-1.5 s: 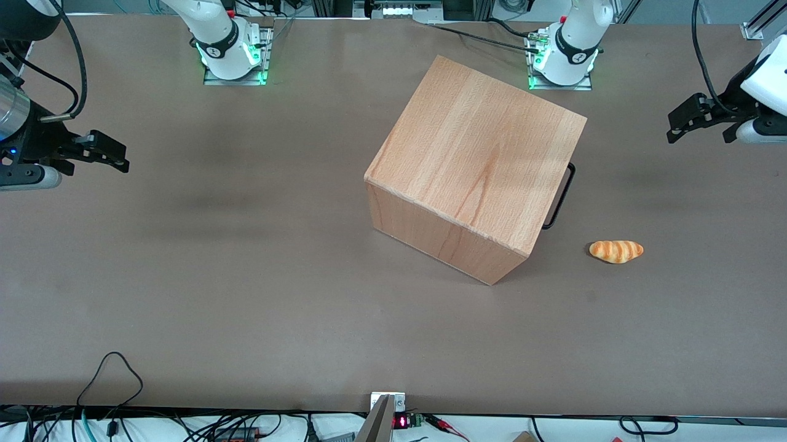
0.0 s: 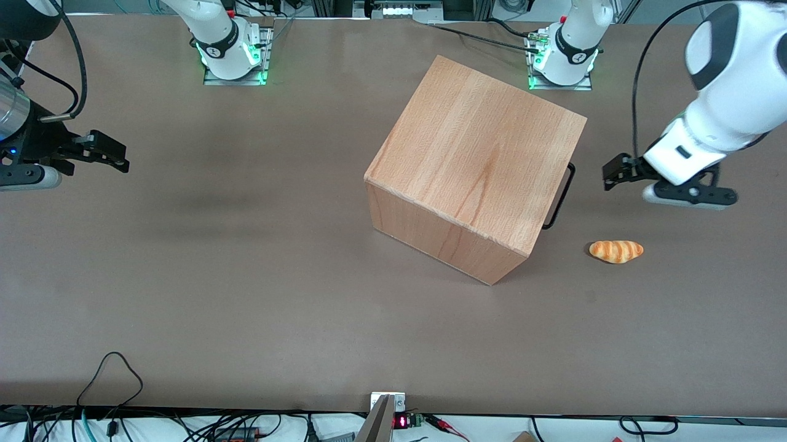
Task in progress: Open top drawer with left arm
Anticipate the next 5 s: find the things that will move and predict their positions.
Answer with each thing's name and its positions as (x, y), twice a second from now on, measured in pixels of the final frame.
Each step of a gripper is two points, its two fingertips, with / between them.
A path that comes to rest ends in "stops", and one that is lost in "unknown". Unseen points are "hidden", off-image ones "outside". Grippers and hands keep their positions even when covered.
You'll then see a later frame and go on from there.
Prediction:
gripper: (609, 186)/(653, 191) (579, 195)/(619, 201) (569, 202)/(608, 210) (564, 200)/(602, 212) (564, 199)/(601, 214) (563, 198)/(598, 214) (562, 198)/(596, 214) (557, 201)/(590, 215) (550, 202)/(581, 217) (550, 202)/(581, 217) (559, 204)/(590, 219)

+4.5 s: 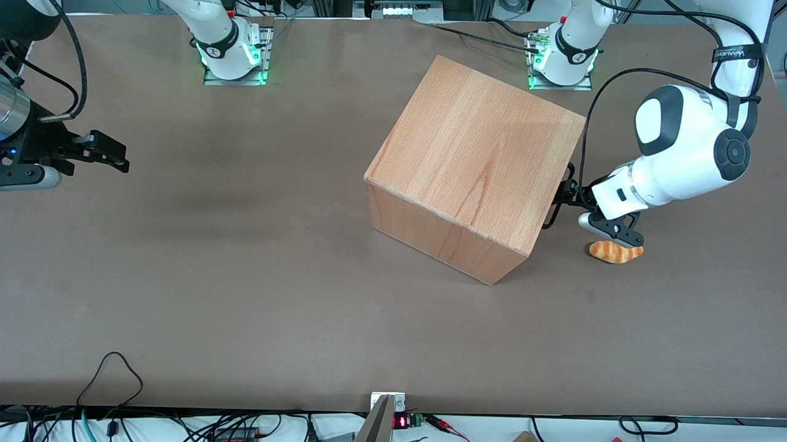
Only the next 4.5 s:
wooden top drawer with black handle: (491, 168) (495, 171) (515, 179) (545, 192) (570, 204) (582, 209) stops
gripper: (550, 202)/(581, 217) (559, 204)/(590, 219) (579, 209)/(611, 222) (612, 218)/(648, 229) (645, 223)/(682, 234) (658, 229)/(696, 239) (671, 208)/(711, 219) (692, 155)/(740, 159) (707, 133)/(758, 131) (707, 134)/(758, 132)

